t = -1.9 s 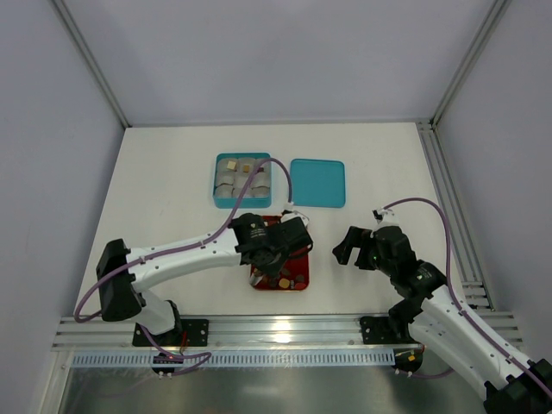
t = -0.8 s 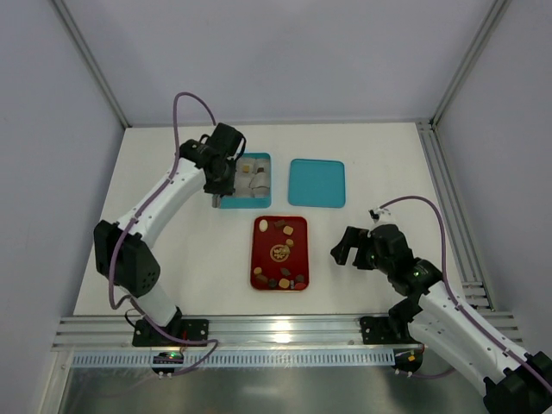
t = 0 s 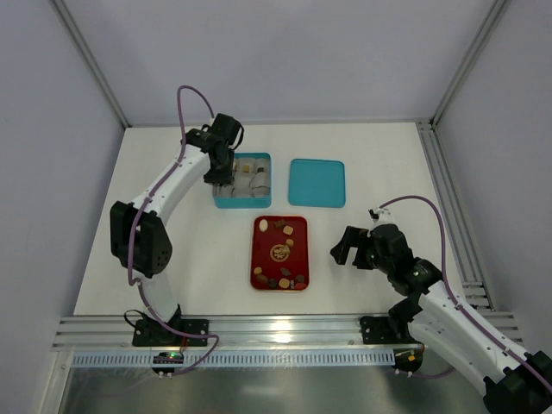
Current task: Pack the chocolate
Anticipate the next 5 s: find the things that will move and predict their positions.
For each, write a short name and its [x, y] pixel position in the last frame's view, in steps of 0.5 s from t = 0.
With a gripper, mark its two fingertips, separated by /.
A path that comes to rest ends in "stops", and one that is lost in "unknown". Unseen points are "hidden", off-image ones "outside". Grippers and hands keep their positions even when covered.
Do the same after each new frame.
metal tongs: [222, 179] [221, 179] [221, 179] [231, 191] [247, 214] [249, 232] stops
robot's left gripper: [218, 184]/[225, 185] [216, 184]/[225, 185] [217, 184]/[227, 185] [227, 183]/[237, 185] [243, 221]/[254, 225] [244, 233]/[254, 237] stops

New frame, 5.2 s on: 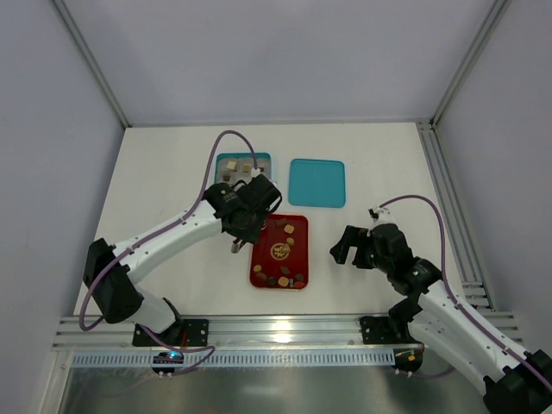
metal tongs: [249, 235] [247, 221] [241, 202] [237, 187] [237, 187] [236, 187] [240, 194] [256, 221] [272, 248] [274, 253] [275, 256]
robot's left gripper: [246, 236]/[252, 238] [248, 219]/[254, 221] [233, 194]/[239, 196] [232, 190]/[239, 192] [231, 188]/[240, 191] [231, 188]/[240, 191] [236, 196]/[247, 199] [254, 230]/[265, 234] [266, 249]/[277, 254] [269, 253]/[279, 259] [270, 254]/[280, 259]

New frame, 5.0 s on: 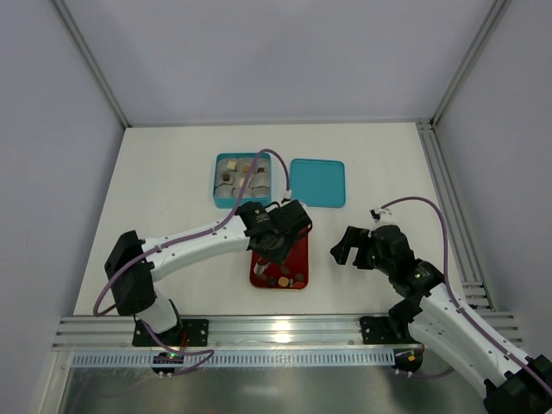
robot's left gripper: [270, 254]/[280, 259] [270, 254]/[280, 260] [271, 255]/[278, 259] [271, 250]/[277, 254] [271, 253]/[281, 258] [275, 257]/[284, 264] [276, 261]/[286, 267] [276, 262]/[286, 269] [279, 262]/[287, 268] [280, 263]/[286, 267] [278, 259]/[284, 263]

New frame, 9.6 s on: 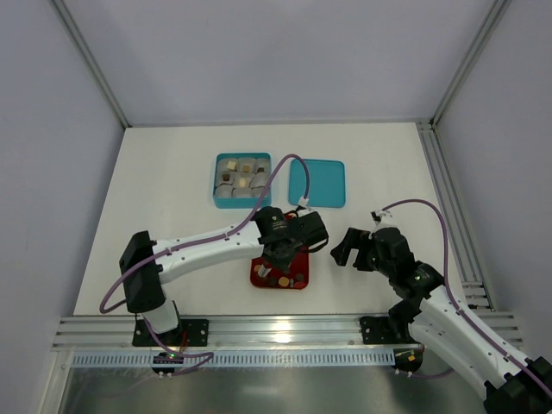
metal tongs: [279, 258] [277, 257] [275, 254] [273, 251] [275, 250] [283, 247] [286, 247] stops
robot's left gripper: [273, 258]/[278, 262] [272, 257]/[278, 261] [271, 254]/[277, 258] [266, 249]/[272, 253] [271, 250]/[280, 256] [280, 248]/[290, 253] [282, 249]/[292, 254] stops

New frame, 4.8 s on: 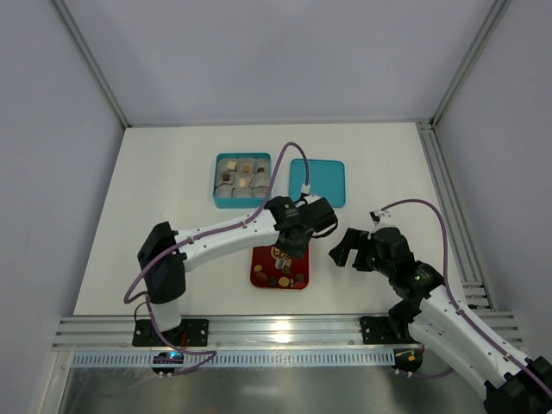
metal tongs: [289, 248] [288, 247] [287, 247] [286, 246] [284, 245] [279, 240] [266, 224] [248, 196] [249, 187] stops
robot's left gripper: [285, 248]/[294, 252] [286, 249]/[294, 253] [286, 250]/[293, 253] [283, 249]/[290, 252] [281, 247]/[288, 250] [279, 244]/[286, 247] [268, 230]/[275, 233] [243, 199]/[251, 201] [248, 190]/[254, 191] stops

